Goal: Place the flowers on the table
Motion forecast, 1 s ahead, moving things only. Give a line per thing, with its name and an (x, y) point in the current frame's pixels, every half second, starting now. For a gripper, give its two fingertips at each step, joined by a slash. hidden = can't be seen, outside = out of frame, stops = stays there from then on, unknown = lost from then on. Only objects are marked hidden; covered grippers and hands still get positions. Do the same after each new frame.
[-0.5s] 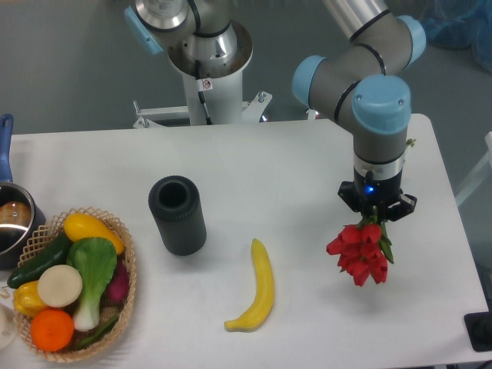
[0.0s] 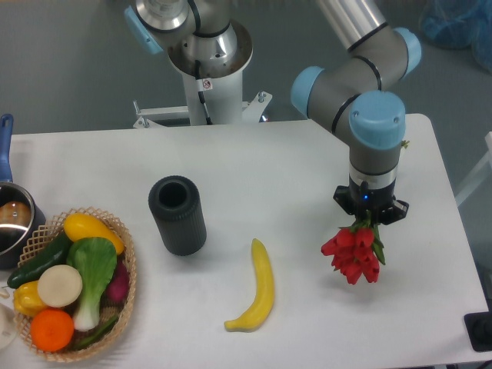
red tulip bouquet: (361, 240) (346, 248) (339, 252)
black robot gripper: (364, 224)/(374, 227) (351, 231)/(362, 234) (340, 223)/(387, 236)

